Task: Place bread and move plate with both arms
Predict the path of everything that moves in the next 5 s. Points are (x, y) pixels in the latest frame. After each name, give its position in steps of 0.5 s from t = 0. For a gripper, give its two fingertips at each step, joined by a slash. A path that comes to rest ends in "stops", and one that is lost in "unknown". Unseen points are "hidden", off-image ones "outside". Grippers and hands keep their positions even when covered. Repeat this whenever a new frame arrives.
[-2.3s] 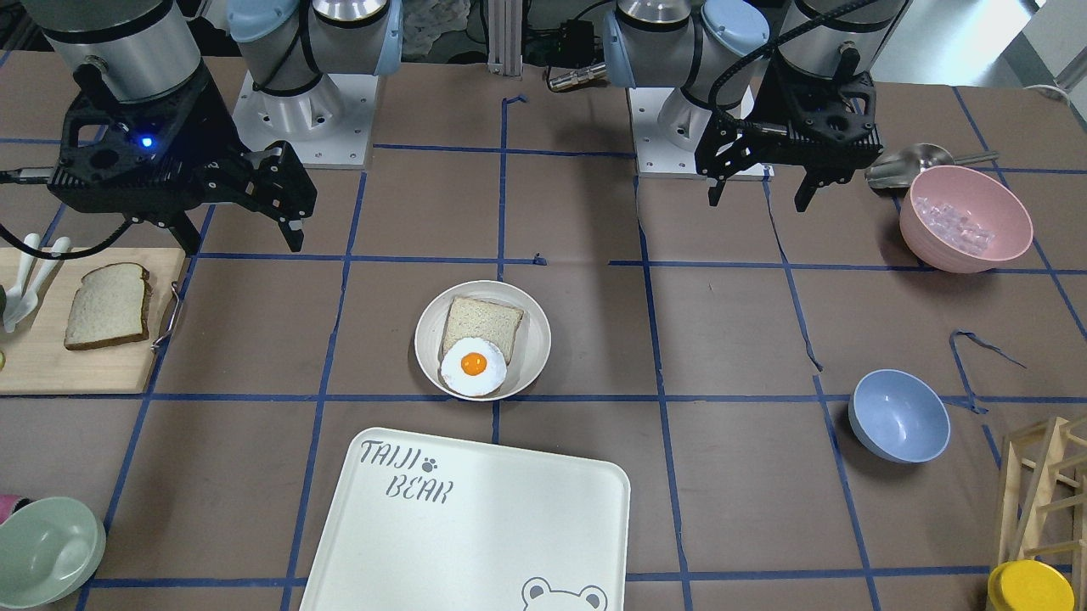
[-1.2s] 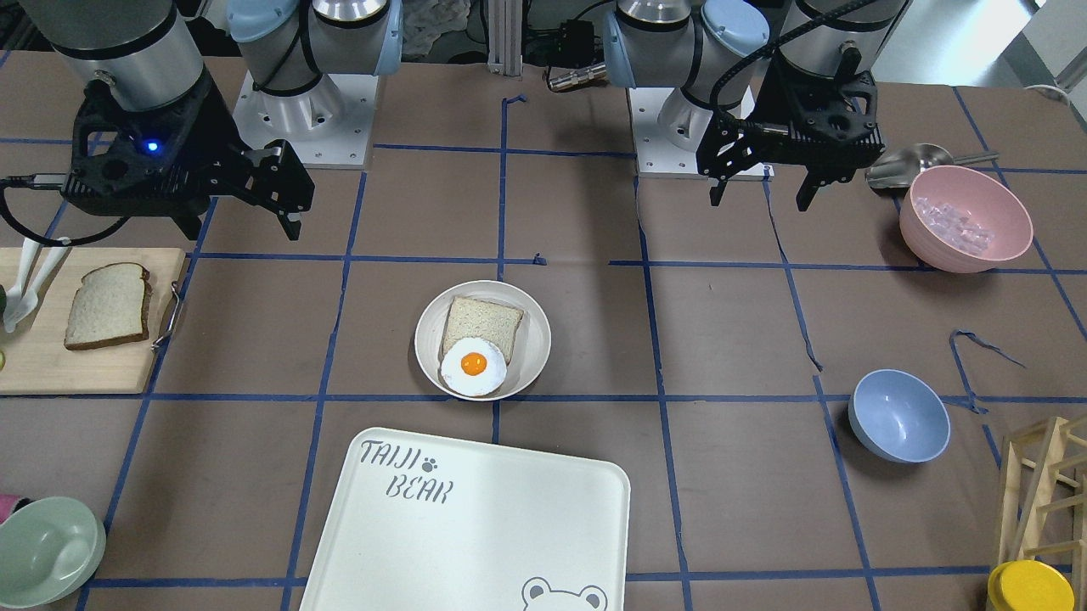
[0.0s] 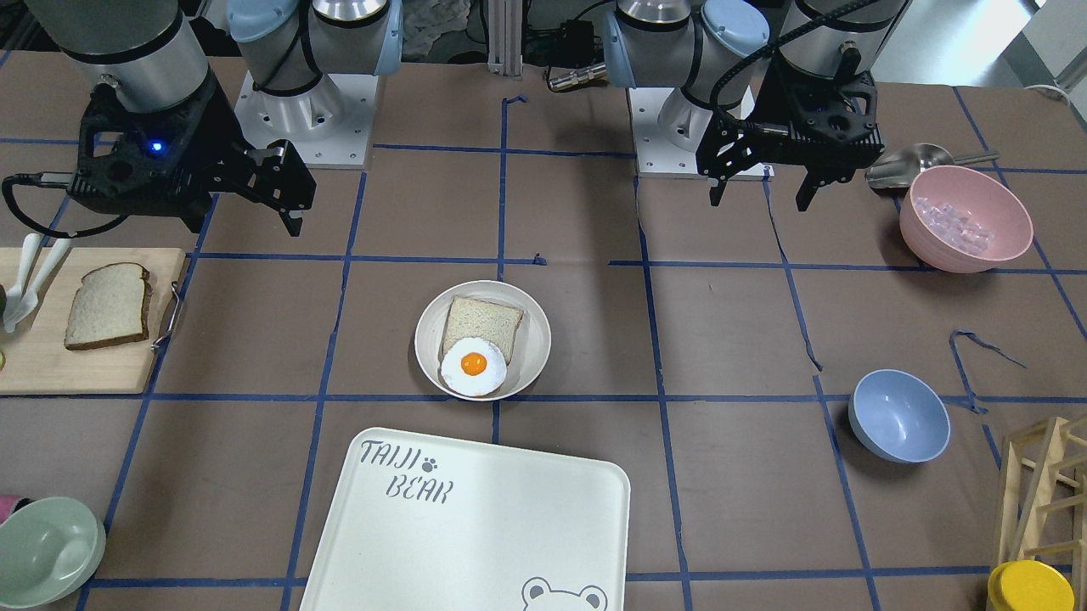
robot's right gripper: (293, 229)/(204, 226) (292, 235)/(204, 231) (292, 235)/(205, 231) (292, 235)/(206, 231) (292, 234)/(205, 230) (287, 234)/(199, 230) (264, 246)/(178, 239) (189, 289)/(112, 291) (161, 296)/(92, 303) (148, 287)/(98, 295) (141, 289)/(114, 294)

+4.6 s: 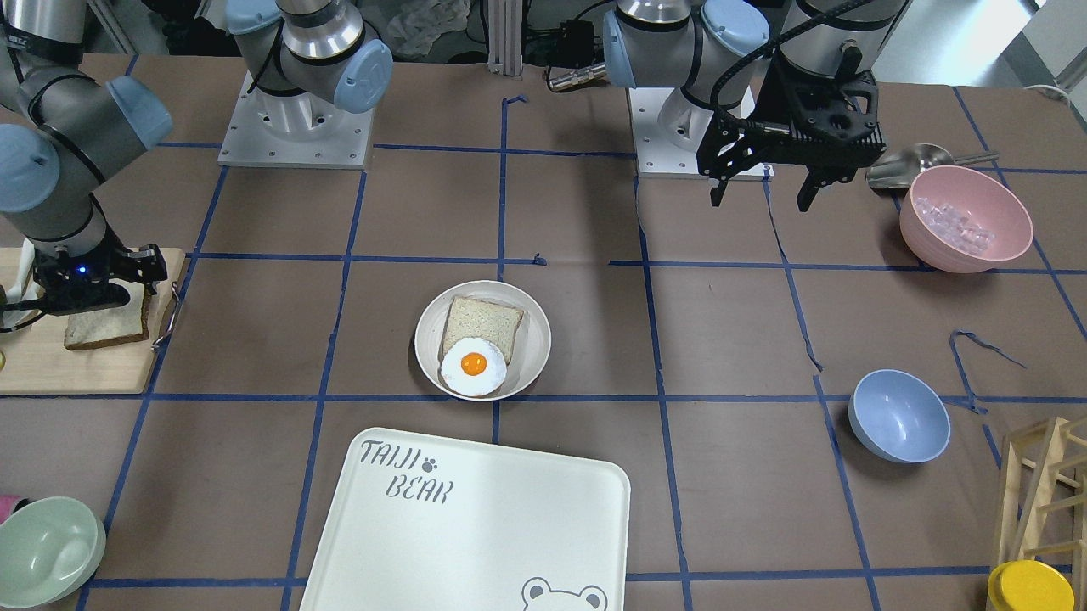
bread slice with dark crust: (109, 305) (109, 305) (109, 305) (109, 305) (107, 307) (100, 312) (68, 304) (136, 307) (342, 326) (441, 334) (457, 338)
robot's right gripper: (142, 286)/(101, 293) (143, 290)/(115, 294) (151, 289)/(124, 294) (158, 289)/(133, 293) (145, 291)/(141, 292) (128, 291)/(124, 291) (65, 276)/(62, 275) (167, 263)/(164, 262) (417, 306)/(414, 305) (484, 314)/(482, 313) (496, 314)/(494, 314)

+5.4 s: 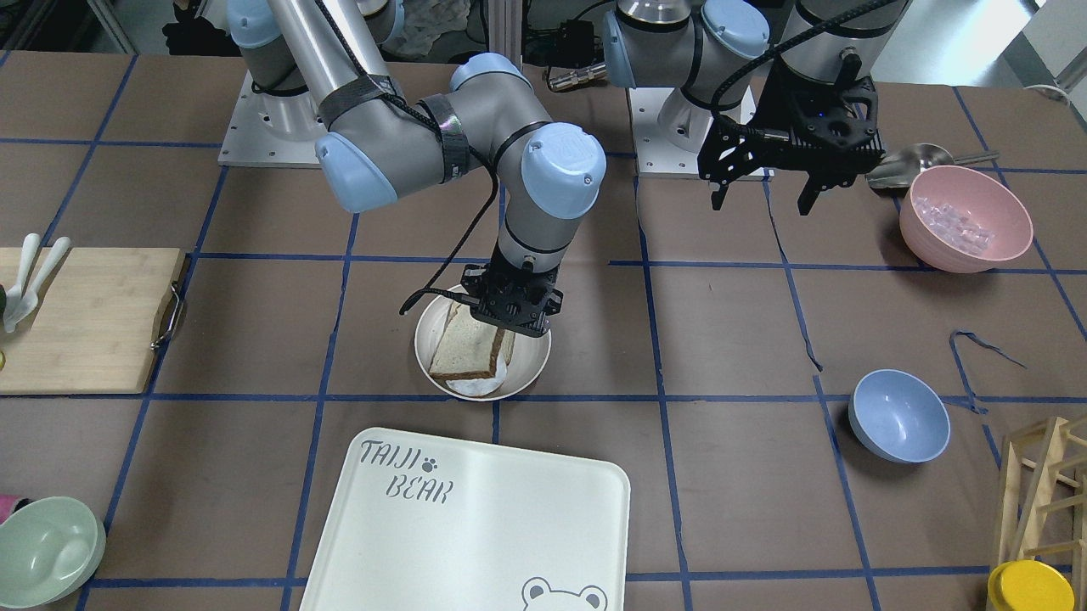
round white plate: (482, 339) (482, 339) (482, 339) (482, 339) (482, 339) (482, 339) (482, 339) (481, 340) (475, 340) (470, 341) (463, 351)
pale bread slice: (481, 333) (481, 333) (481, 333) (481, 333) (481, 333) (481, 333) (481, 333) (479, 333) (474, 334) (469, 334) (462, 344)
fried egg: (474, 367) (474, 367) (474, 367) (474, 367) (474, 367) (474, 367) (474, 367) (472, 367) (467, 367) (462, 368) (456, 382)
robot's left gripper: (797, 210)/(717, 206) (796, 216)/(718, 213) (793, 224)/(717, 220) (734, 268)/(666, 264) (653, 322)/(591, 314) (604, 364)/(559, 356) (579, 375)/(537, 363) (572, 368)/(536, 357) (556, 366)/(529, 356) (534, 357)/(532, 356) (535, 358)/(532, 357)
robot's right gripper: (498, 318)/(495, 317) (518, 326)/(482, 318) (408, 285)/(332, 278) (277, 211)/(187, 212) (254, 201)/(163, 200) (277, 215)/(188, 214) (285, 220)/(196, 219) stops

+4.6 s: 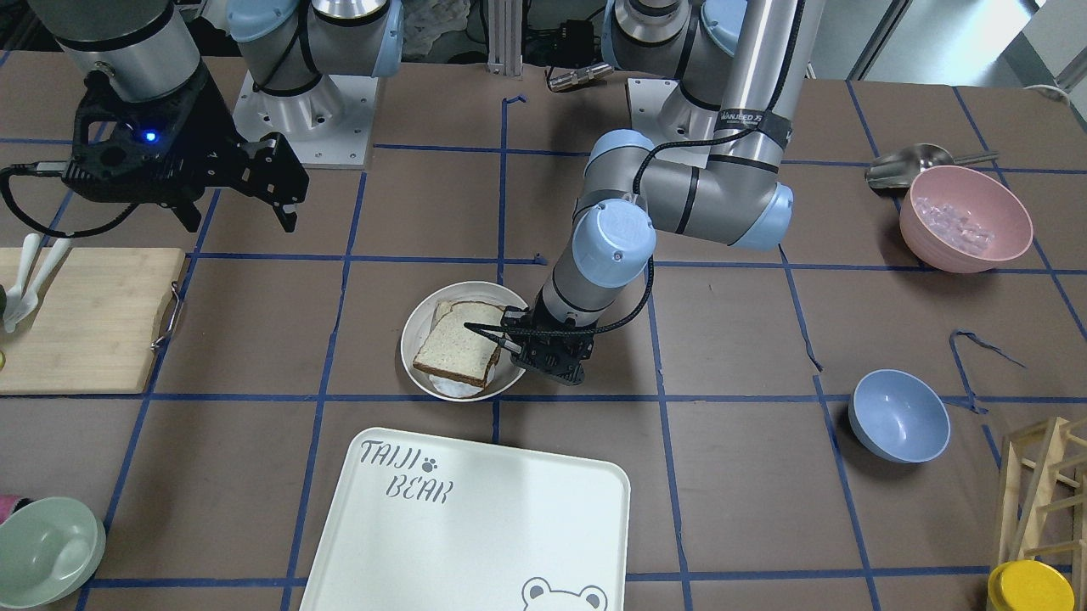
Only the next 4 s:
bread slice with dark crust: (460, 343) (455, 366) (453, 422) (451, 476) (444, 515) (440, 540) stops
round white plate: (469, 341) (463, 366) (461, 421) (458, 474) (453, 510) (450, 533) stops
pale bread slice: (467, 334) (461, 359) (458, 412) (455, 464) (449, 500) (445, 523) stops
fried egg: (460, 368) (456, 398) (458, 458) (460, 515) (457, 552) (455, 575) stops
robot's left gripper: (532, 356)/(529, 355) (539, 361)/(537, 360) (547, 423)/(545, 422) (540, 502)/(537, 502) (536, 531)/(533, 530) (543, 542)/(526, 539) (620, 522)/(549, 516) (714, 419)/(633, 418) (754, 303)/(672, 305)

